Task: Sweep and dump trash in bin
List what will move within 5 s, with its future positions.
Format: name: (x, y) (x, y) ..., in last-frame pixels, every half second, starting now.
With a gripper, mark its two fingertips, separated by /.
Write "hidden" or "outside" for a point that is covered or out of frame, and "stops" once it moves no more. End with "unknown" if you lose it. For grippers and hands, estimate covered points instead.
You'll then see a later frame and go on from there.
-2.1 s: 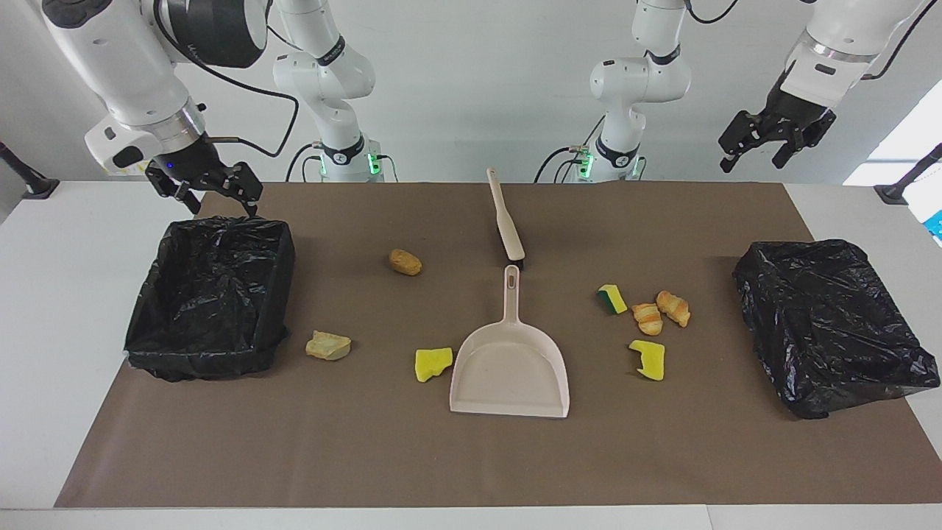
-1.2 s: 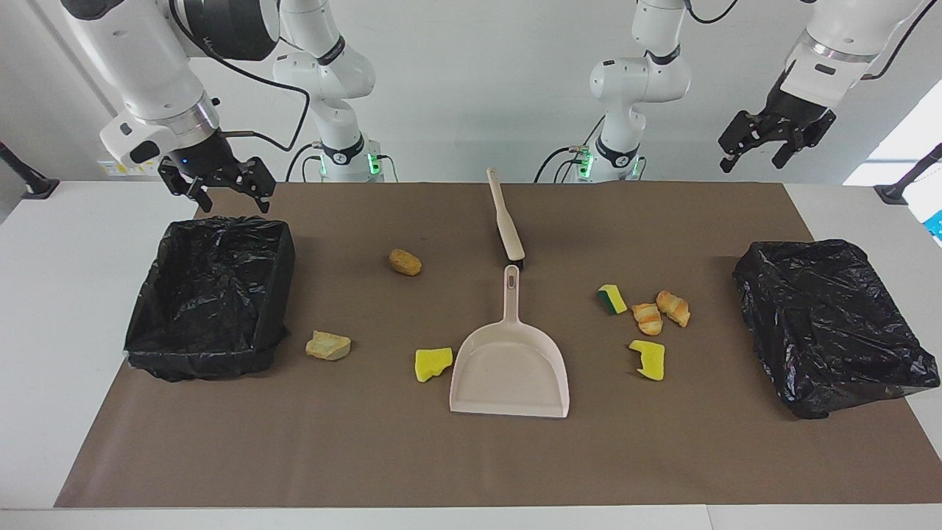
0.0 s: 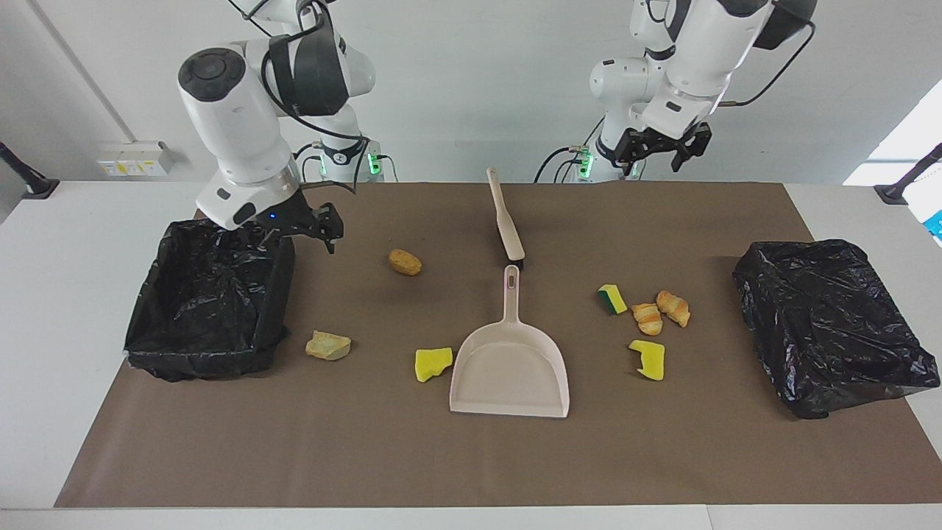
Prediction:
beige hand brush: (506, 222) (506, 222) (506, 222) (506, 222) (508, 224) (510, 225) (523, 229) (590, 243) (657, 257) (719, 270) (723, 279)
robot's left gripper: (626, 173)/(671, 169) (540, 183)/(580, 177) (490, 193)/(525, 186) (481, 194)/(515, 189) (483, 201)/(515, 196) (497, 201)/(506, 200) (508, 203)/(518, 202) (575, 197)/(586, 197) (676, 217)/(687, 218) (701, 241)/(711, 241) (703, 247)/(713, 247)
robot's right gripper: (279, 257)/(331, 251) (341, 295)/(390, 290) (378, 322)/(424, 318) (378, 322)/(424, 319) (379, 322)/(425, 318) (379, 322)/(425, 318) (379, 322)/(425, 318) (400, 319)/(445, 317) (462, 307)/(505, 311) (498, 300)/(538, 304) (497, 305)/(523, 308)

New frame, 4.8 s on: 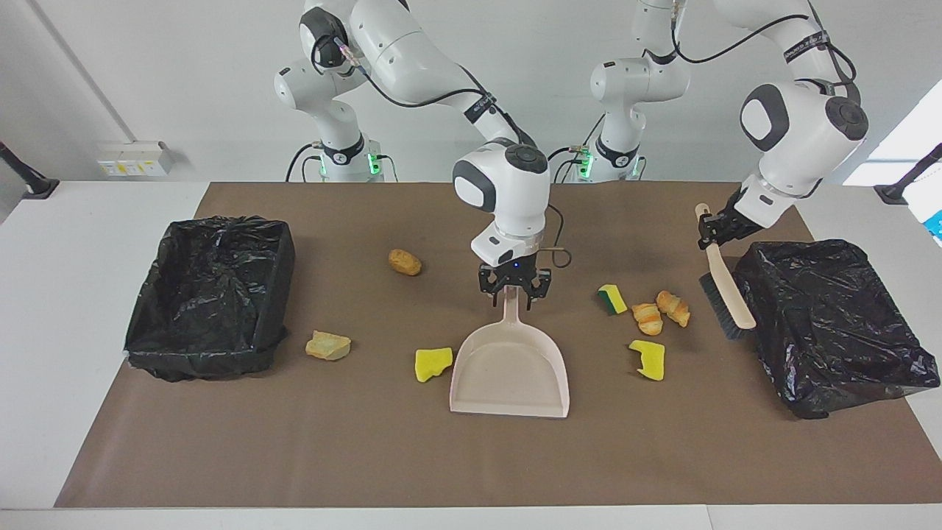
beige dustpan: (509, 362) (506, 364) (506, 364) (521, 354) (518, 334) (510, 313) (506, 302) stops
beige hand brush: (723, 277) (722, 284) (720, 296) (703, 301) (678, 300) (646, 294) (604, 285) (562, 274) (582, 273) (671, 301) (678, 337)
yellow and green sponge piece: (611, 299) (611, 299) (611, 299) (611, 299) (608, 299) (594, 301) (573, 301) (535, 292) (513, 285) stops
striped croissant piece: (648, 318) (648, 318) (648, 318) (646, 318) (639, 319) (620, 324) (589, 328) (554, 332) (543, 334) stops
golden croissant piece: (673, 308) (673, 308) (673, 308) (669, 307) (652, 303) (621, 298) (582, 289) (550, 281) (554, 278) (575, 290) (575, 290)
robot's left gripper: (703, 247)/(713, 247) (702, 255)/(713, 255) (700, 268)/(710, 267) (687, 274)/(697, 273) (658, 273)/(668, 272) (630, 266)/(640, 266) (592, 257)/(602, 256) (551, 243)/(561, 243) (552, 232)/(562, 234) (653, 270)/(664, 269) (666, 309)/(677, 309)
robot's right gripper: (497, 305)/(527, 308) (502, 308)/(516, 309) (502, 306)/(518, 307) (497, 300)/(510, 298) (471, 290)/(480, 282) (458, 285)/(463, 274) stops

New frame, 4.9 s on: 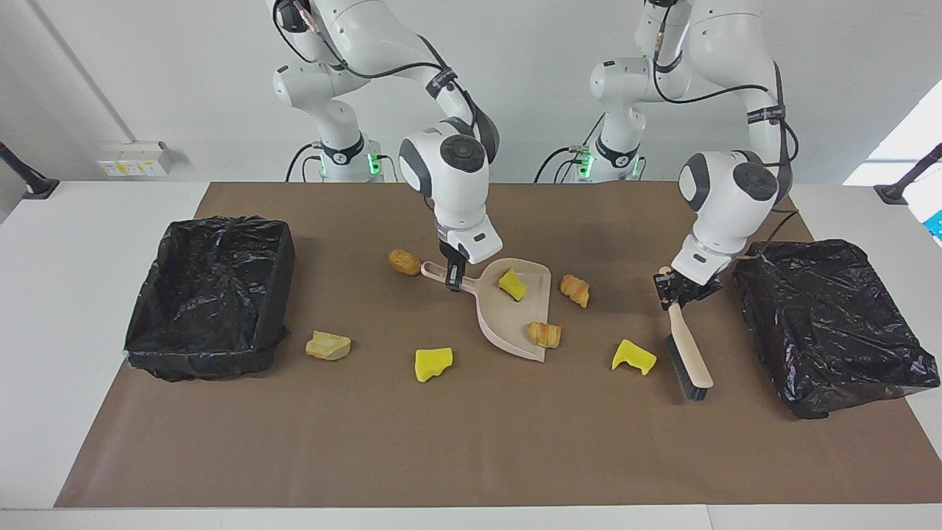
beige dustpan: (505, 303) (506, 303) (505, 302) (501, 300) (495, 297) (498, 293) (500, 286) stops
beige hand brush: (684, 339) (646, 332) (600, 309) (577, 287) (616, 264) (600, 244) (570, 240) (567, 241) (569, 242) (549, 245) (534, 248)
yellow and green sponge piece: (512, 284) (514, 284) (511, 283) (507, 280) (500, 276) (501, 273) stops
notched yellow sponge piece: (634, 356) (614, 352) (570, 332) (534, 314) (530, 310) (533, 305) (535, 296) (534, 293) (534, 293) (533, 297) (530, 304)
striped croissant piece: (543, 334) (543, 334) (523, 328) (504, 322) (499, 319) (503, 314) stops
golden croissant piece: (575, 290) (575, 290) (568, 281) (563, 274) (565, 275) (564, 275) (559, 275) (552, 274) (550, 274) (540, 278) (529, 283)
robot's left gripper: (666, 308)/(676, 308) (641, 298)/(653, 299) (591, 274)/(602, 277) (564, 254)/(575, 255) (613, 231)/(624, 229) (582, 218)/(590, 216) (543, 212)/(552, 211) (552, 216)/(562, 214) (551, 218)/(560, 216) (524, 221)/(532, 219) (514, 222)/(523, 221)

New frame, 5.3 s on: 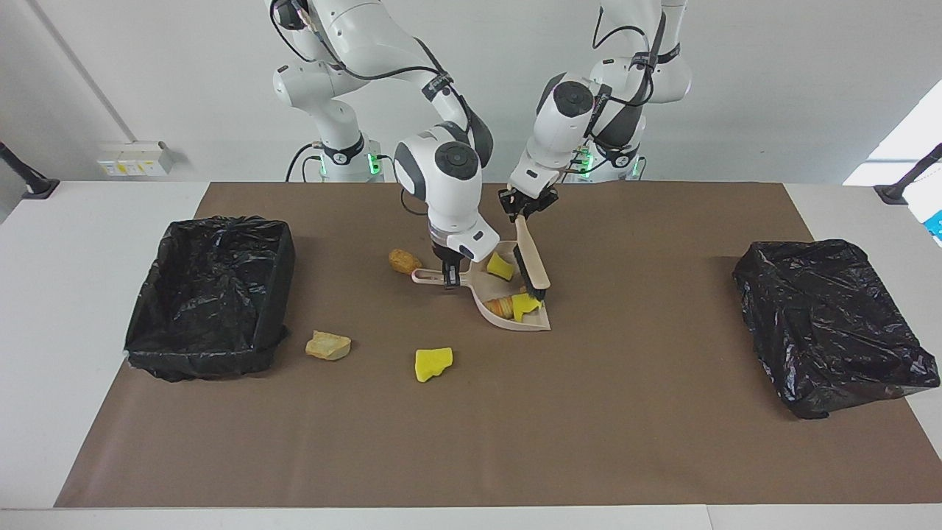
beige dustpan: (500, 284) (495, 287) (485, 294) (436, 303) (351, 297) (279, 284) (214, 270) (158, 255) (134, 238) (121, 226) (117, 221)
beige hand brush: (528, 249) (542, 247) (554, 246) (615, 261) (596, 255) (560, 247) (525, 241) (499, 235) stops
yellow and green sponge piece: (500, 266) (496, 269) (489, 275) (442, 281) (363, 274) (294, 261) (232, 247) (185, 236) (180, 231) (177, 232) (196, 266)
notched yellow sponge piece: (524, 305) (525, 308) (518, 317) (470, 327) (387, 323) (320, 313) (263, 304) (217, 300) (211, 310) stops
striped croissant piece: (500, 306) (496, 310) (488, 317) (435, 329) (348, 325) (276, 312) (212, 297) (168, 286) (197, 293) (237, 304) (237, 302)
golden croissant piece: (528, 283) (526, 284) (521, 292) (477, 298) (399, 292) (337, 286) (284, 281) (248, 281) (258, 290) stops
robot's left gripper: (512, 220)/(521, 220) (527, 215)/(536, 214) (538, 217)/(548, 216) (598, 232)/(608, 230) (589, 227)/(599, 226) (510, 205)/(520, 203) (486, 204)/(496, 203) (484, 208)/(494, 207) stops
robot's right gripper: (449, 288)/(448, 277) (444, 291)/(444, 279) (433, 297)/(432, 285) (377, 304)/(378, 292) (280, 301)/(283, 288) (176, 279)/(181, 265) (110, 259)/(116, 245) (80, 233)/(88, 219) (56, 200)/(66, 188) (38, 179)/(50, 167) (38, 170)/(50, 158)

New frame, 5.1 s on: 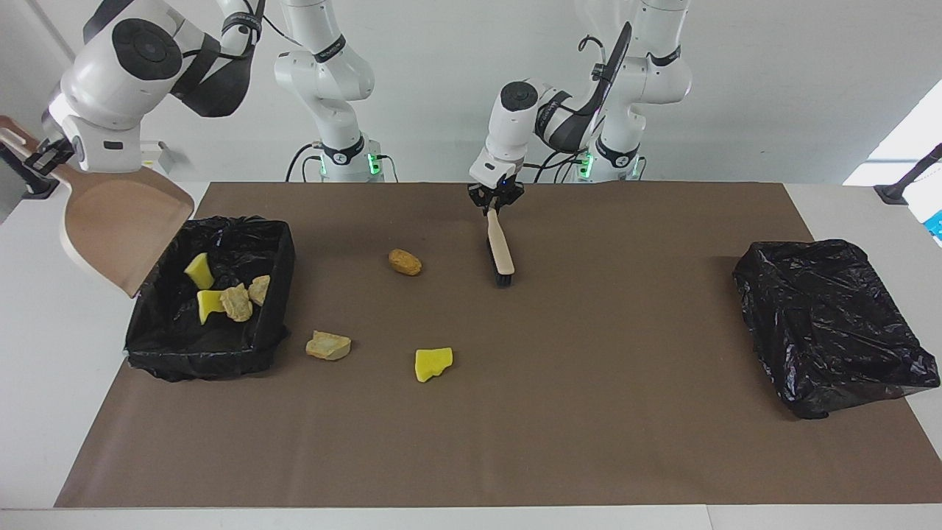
beige dustpan: (116, 221) (147, 231) (215, 257) (296, 295) (390, 338) (466, 356) (507, 367) stops
robot's left gripper: (484, 214)/(493, 213) (480, 213)/(498, 213) (480, 214)/(515, 213) (548, 231)/(586, 230) (640, 226)/(680, 225) (711, 212)/(757, 209) (730, 202)/(782, 200) (727, 202)/(778, 200) (727, 203)/(777, 200) (727, 203)/(778, 200) (720, 213)/(770, 211)
robot's right gripper: (38, 169)/(51, 157) (72, 180)/(85, 169) (147, 205)/(162, 196) (248, 234)/(264, 227) (358, 278)/(373, 274) (447, 295)/(461, 293) (499, 311)/(513, 310) (494, 312)/(522, 311) (484, 273)/(526, 272) (479, 219)/(516, 218) (472, 204)/(501, 203)

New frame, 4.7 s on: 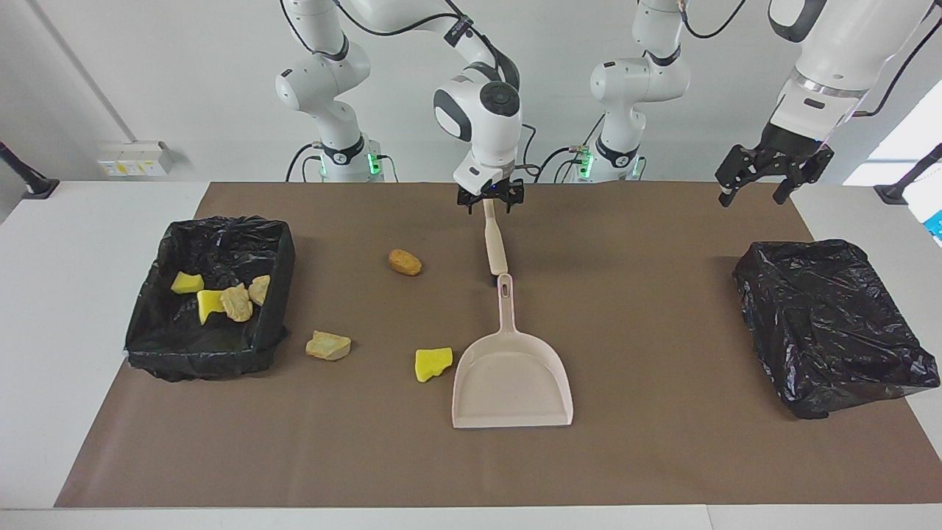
beige dustpan: (511, 372) (511, 372) (511, 372) (511, 372) (511, 372) (511, 372) (511, 372) (508, 373) (506, 369) (534, 339) (564, 294)
beige hand brush: (495, 237) (495, 237) (495, 237) (495, 237) (467, 238) (390, 262) (325, 302) (314, 320) (367, 300) (364, 298) (369, 316)
pale bread chunk: (328, 346) (328, 346) (328, 346) (328, 346) (328, 346) (328, 346) (328, 346) (348, 341) (392, 328) (406, 323) (403, 324)
robot's left gripper: (727, 203)/(777, 200) (706, 224)/(756, 222) (680, 234)/(730, 232) (644, 245)/(692, 243) (582, 266)/(628, 267) (509, 290)/(552, 295) (484, 298)/(524, 302) (489, 300)/(523, 303) (506, 300)/(521, 302) (556, 274)/(570, 281) (632, 235)/(642, 246)
robot's right gripper: (472, 212)/(507, 211) (475, 201)/(502, 200) (478, 203)/(501, 201) (485, 207)/(495, 206) (464, 205)/(474, 205) (390, 217)/(401, 217) (296, 264)/(308, 264) (295, 284)/(306, 283) (358, 259)/(368, 257) (350, 253)/(361, 251) (356, 276)/(367, 275)

